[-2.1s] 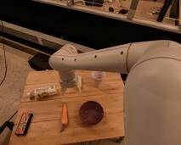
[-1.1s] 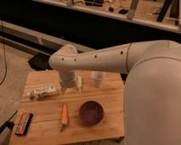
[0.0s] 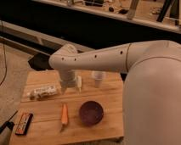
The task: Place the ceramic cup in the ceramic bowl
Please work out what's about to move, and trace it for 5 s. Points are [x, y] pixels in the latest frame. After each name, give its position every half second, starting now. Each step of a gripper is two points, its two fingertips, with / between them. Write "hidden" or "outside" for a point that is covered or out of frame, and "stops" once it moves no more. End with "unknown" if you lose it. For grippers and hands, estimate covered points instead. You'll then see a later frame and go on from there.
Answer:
robot's right gripper: [63, 95]/[81, 93] [72, 89]/[89, 87] [81, 80]/[97, 78] [86, 75]/[101, 74] [87, 74]/[101, 72] [88, 77]/[102, 75] [85, 79]/[99, 77] [86, 81]/[100, 79] [90, 82]/[95, 81] [91, 80]/[92, 80] [90, 81]/[91, 81]

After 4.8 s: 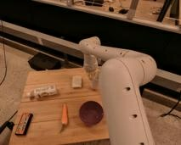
translucent white cup: [96, 80] [94, 81] [93, 85] [90, 91] [90, 97] [92, 104] [93, 107] stops
robot's right gripper: [91, 80]/[92, 80] [88, 82]/[89, 82] [86, 87]/[87, 86] [83, 91]/[84, 91] [81, 97]/[83, 97] [84, 105]/[85, 105] [85, 110]/[86, 110] [86, 111]/[87, 111] [84, 112]/[91, 111] [79, 111]/[97, 107] [78, 110]/[98, 107]

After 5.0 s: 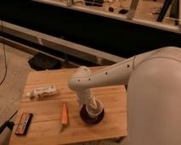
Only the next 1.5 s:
robot's right gripper: [78, 110]/[98, 107] [76, 107]/[96, 104] [67, 104]/[88, 98] [52, 97]/[75, 91]

